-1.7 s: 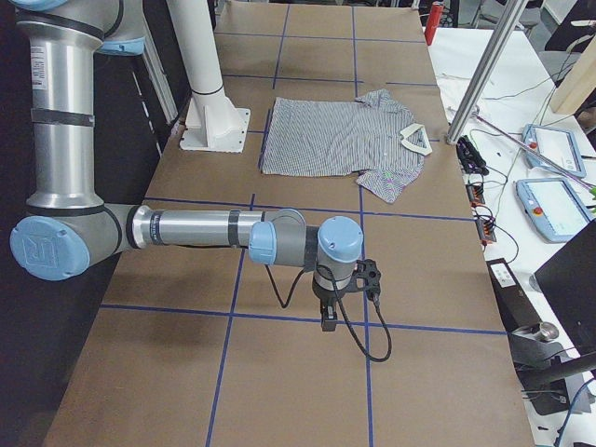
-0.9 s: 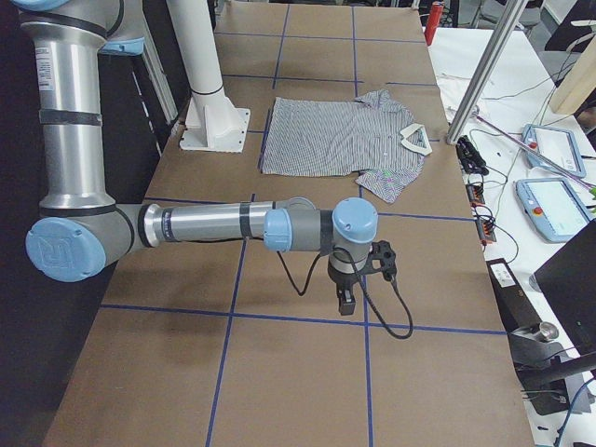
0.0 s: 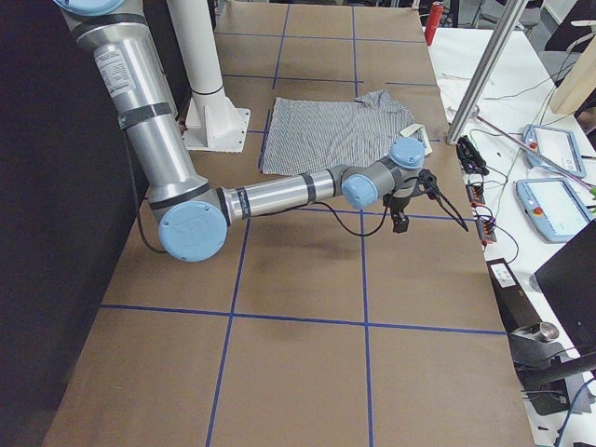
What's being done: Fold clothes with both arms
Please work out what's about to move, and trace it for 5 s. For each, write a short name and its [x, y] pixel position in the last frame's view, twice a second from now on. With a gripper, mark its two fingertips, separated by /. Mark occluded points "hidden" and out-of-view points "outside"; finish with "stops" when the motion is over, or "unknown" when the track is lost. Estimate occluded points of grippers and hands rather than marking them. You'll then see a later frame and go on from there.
robot's right gripper: [389, 200]/[397, 223] [393, 186]/[399, 206] [386, 190]/[391, 208] [383, 194]/[388, 210] [387, 197]/[388, 200] [389, 194]/[389, 194] [390, 192]/[393, 200] [387, 193]/[393, 207] [388, 198]/[391, 205] [391, 194]/[392, 196] [393, 181]/[394, 182]

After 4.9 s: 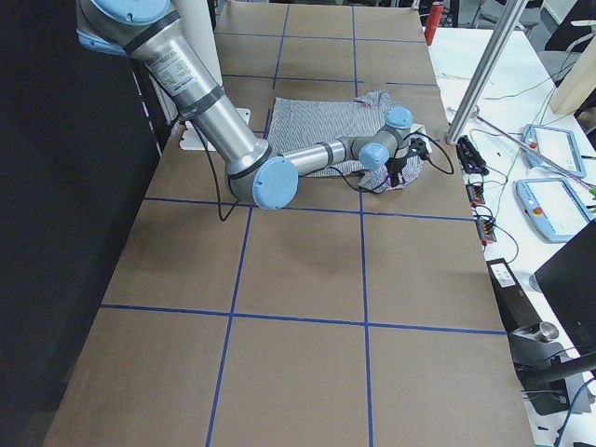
robot's right gripper: [392, 188]/[393, 189] [389, 149]/[389, 150] [388, 139]/[388, 140] [394, 135]/[397, 144] [393, 135]/[399, 152] [382, 156]/[385, 173] [378, 158]/[380, 170] [380, 162]/[382, 170] [381, 165]/[381, 166] [378, 154]/[378, 154] [363, 147]/[363, 148]

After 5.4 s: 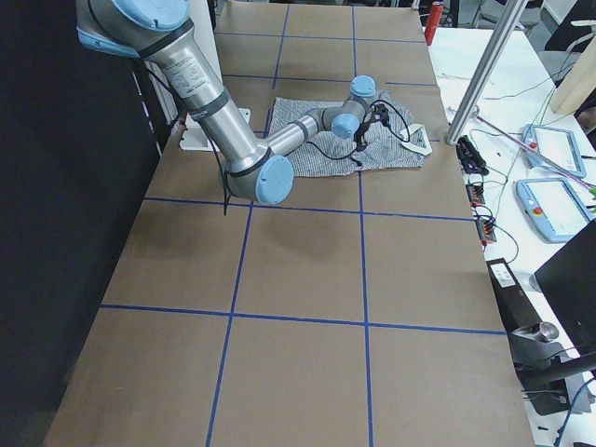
robot's left gripper: outside/[365, 4] [375, 2]/[371, 8] [382, 28]/[382, 36] [384, 68]/[386, 76] [381, 85]/[383, 95] [383, 85]/[384, 95] [383, 87]/[384, 96] [384, 91]/[384, 94] [384, 88]/[384, 89] [389, 97]/[389, 97] [395, 115]/[395, 116]
robot's right gripper: [356, 144]/[358, 150] [361, 134]/[365, 151] [368, 135]/[371, 152] [365, 146]/[371, 163] [363, 148]/[369, 166] [362, 145]/[367, 163] [361, 144]/[364, 162] [360, 144]/[363, 162] stops

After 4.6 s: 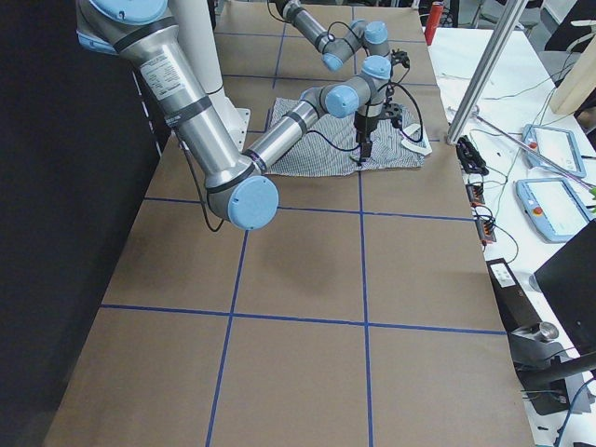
robot's left gripper: [391, 103]/[391, 103] [395, 116]/[396, 117] [387, 109]/[391, 116] [364, 81]/[365, 90] [352, 63]/[351, 72] [351, 63]/[350, 72] [350, 64]/[350, 73] [350, 64]/[350, 73] [351, 64]/[350, 72] [350, 64]/[349, 73] [317, 74]/[321, 82]
robot's right gripper: [358, 143]/[361, 161] [356, 143]/[359, 161] [352, 143]/[355, 160] [326, 146]/[325, 164] [285, 148]/[279, 164] [271, 156]/[265, 172] [272, 162]/[266, 177] [271, 167]/[266, 177] [268, 170]/[266, 175] [270, 166]/[270, 166] [277, 157]/[277, 157]

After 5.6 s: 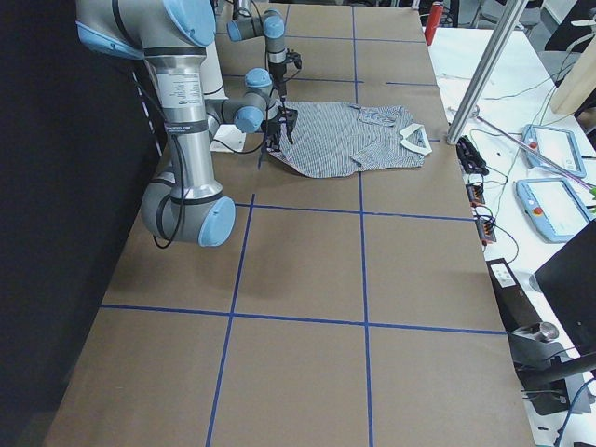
striped polo shirt: [344, 138] [344, 138] [344, 138] [344, 138] [342, 137] [336, 135] [330, 133] [331, 132] [341, 132] [350, 133] [356, 134]
robot's left gripper: [279, 91]/[283, 102] [276, 96]/[280, 107] [276, 98]/[279, 107] [276, 99]/[279, 107] [278, 103]/[278, 104] [277, 97]/[277, 97] [266, 85]/[266, 85] [260, 79]/[260, 79] [296, 67]/[296, 68] [332, 69]/[332, 70] [359, 77]/[359, 78]
robot's right gripper: [278, 151]/[277, 151] [278, 151]/[278, 152] [278, 151]/[278, 151] [278, 151]/[278, 151] [279, 151]/[279, 151] [277, 145]/[276, 146] [265, 138]/[264, 139] [262, 132]/[262, 132] [308, 130]/[308, 130] [358, 141]/[358, 141] [383, 145]/[383, 146]

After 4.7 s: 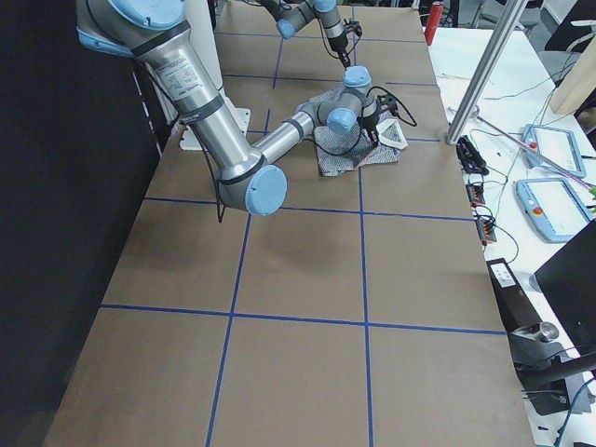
robot's left gripper: [346, 72]/[346, 73] [365, 82]/[366, 82] [369, 87]/[369, 88] [370, 88]/[370, 88] [370, 88]/[371, 88] [368, 85]/[373, 90] [367, 82]/[373, 90] stops
robot's right gripper: [372, 144]/[372, 144] [389, 148]/[390, 148] [396, 149]/[396, 150] [400, 151]/[400, 152] [399, 150]/[400, 150] [397, 151]/[398, 154] [384, 147]/[389, 163] [360, 151]/[365, 171] [346, 153]/[347, 172] [342, 156]/[343, 175] [340, 161]/[340, 176]

